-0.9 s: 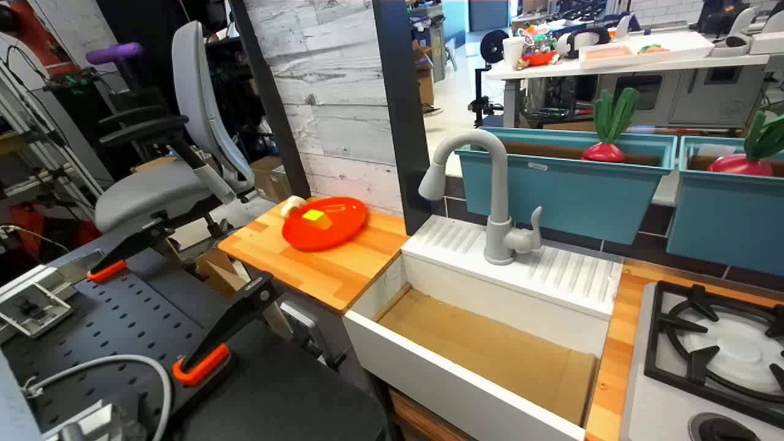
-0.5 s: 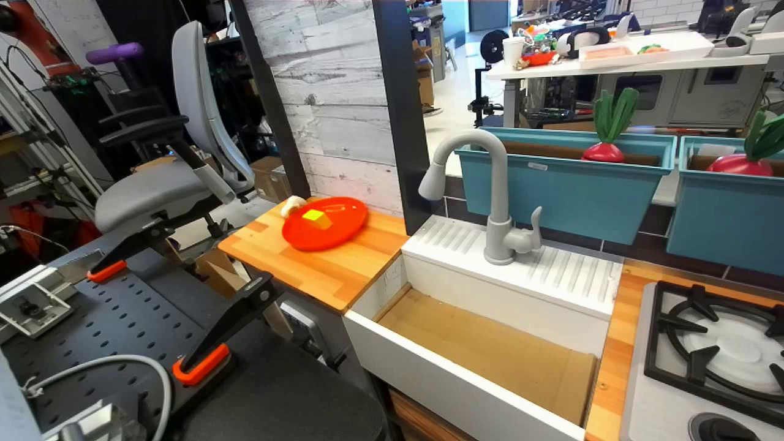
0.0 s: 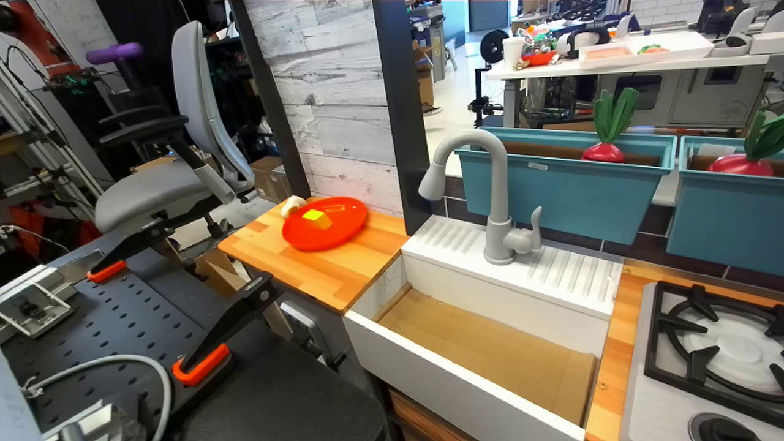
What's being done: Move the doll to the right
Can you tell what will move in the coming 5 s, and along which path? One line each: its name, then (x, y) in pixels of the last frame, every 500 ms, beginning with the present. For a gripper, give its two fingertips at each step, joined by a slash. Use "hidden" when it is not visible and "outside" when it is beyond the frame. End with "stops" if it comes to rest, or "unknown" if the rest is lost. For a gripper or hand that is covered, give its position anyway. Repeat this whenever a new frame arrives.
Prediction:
gripper: outside outside (166, 75)/(146, 73) (220, 143)/(195, 133) (218, 137)/(193, 127) (247, 156)/(224, 146) (274, 197)/(252, 189) (291, 211)/(270, 203) (298, 205)/(278, 199) (297, 209)/(290, 207) (295, 208)/(292, 207)

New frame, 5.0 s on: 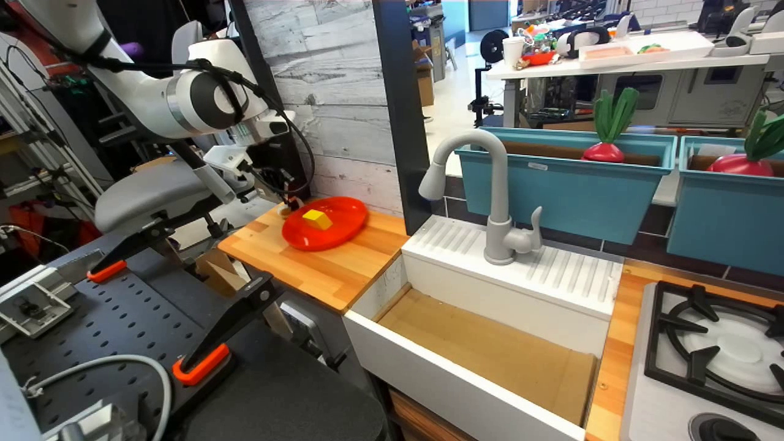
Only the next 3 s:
small white and brown plush doll: (294, 206) (265, 187) (290, 205) (313, 222) (327, 232) (332, 241) (338, 248)
gripper: (295, 208)/(292, 207) (270, 189)/(267, 188) (282, 184)/(280, 183) (327, 229)/(326, 226) (339, 235)/(337, 232) (335, 242)/(333, 239) (345, 251)/(343, 247)

